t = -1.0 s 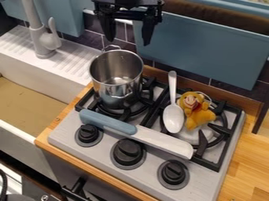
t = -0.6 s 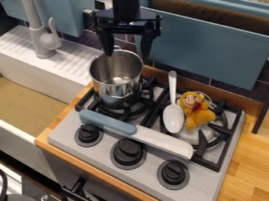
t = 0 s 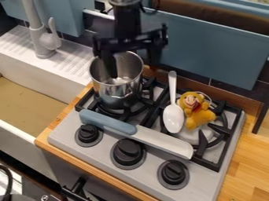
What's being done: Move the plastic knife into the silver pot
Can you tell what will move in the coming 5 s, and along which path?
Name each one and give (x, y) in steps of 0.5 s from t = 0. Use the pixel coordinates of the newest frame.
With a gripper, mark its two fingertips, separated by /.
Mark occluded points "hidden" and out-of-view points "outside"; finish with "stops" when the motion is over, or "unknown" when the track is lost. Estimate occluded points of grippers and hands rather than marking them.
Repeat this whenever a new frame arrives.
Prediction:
plastic knife with blue handle: (136, 134) (136, 134) (136, 134) (136, 134) (136, 134) (136, 134) (137, 132) (137, 127) (135, 121) (123, 124) (119, 105)
black robot gripper: (114, 78)/(153, 70) (130, 104)/(164, 90) (145, 132)/(171, 111) (150, 140)/(173, 117) (155, 149)/(175, 123) (161, 158)/(176, 130) (166, 154)/(175, 134) (163, 151)/(168, 140) (161, 143)/(164, 136) (150, 142)/(154, 134) (144, 119)/(149, 112)

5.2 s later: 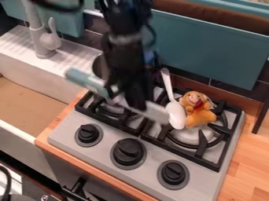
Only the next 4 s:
plastic knife with blue handle: (118, 97) (108, 71) (115, 53) (122, 35) (136, 42) (147, 57) (155, 62) (146, 67) (144, 68)
black robot gripper: (141, 110)/(147, 103) (130, 81)/(136, 73) (136, 63)/(142, 55) (142, 44)/(148, 37) (158, 50)/(164, 42) (169, 63)/(175, 54) (177, 65)/(183, 57) (167, 63)/(183, 48) (144, 60)/(166, 39)

